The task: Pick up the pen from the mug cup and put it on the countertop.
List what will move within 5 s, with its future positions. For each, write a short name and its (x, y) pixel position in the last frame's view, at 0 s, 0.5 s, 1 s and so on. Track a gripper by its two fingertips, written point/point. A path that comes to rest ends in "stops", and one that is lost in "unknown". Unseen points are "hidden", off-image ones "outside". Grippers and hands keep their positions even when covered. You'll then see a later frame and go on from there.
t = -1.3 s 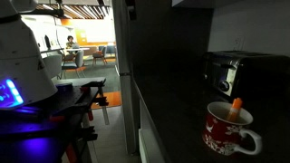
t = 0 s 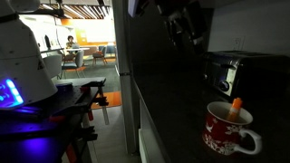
orange pen: (232, 118) (232, 118) (232, 118) (232, 118) (232, 118) (232, 118) (232, 118) (235, 119) hidden hidden (228, 95)
gripper: (199, 53)/(182, 53) (230, 79)/(206, 72) (224, 87)/(201, 78) (219, 97)/(195, 85) (231, 100)/(204, 88) (235, 110)/(217, 100) (247, 121)/(225, 107) (248, 124)/(228, 110) (233, 125)/(226, 119) (245, 124)/(237, 119) (237, 95)/(229, 92)

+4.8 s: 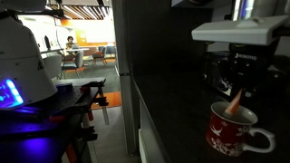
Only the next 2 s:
orange pen: (235, 102) (218, 84) (191, 91) (185, 103) (188, 105)
gripper: (244, 105)/(236, 101) (225, 83)/(218, 82) (191, 92)/(187, 90) (190, 102)/(184, 99) (202, 98)/(185, 89)

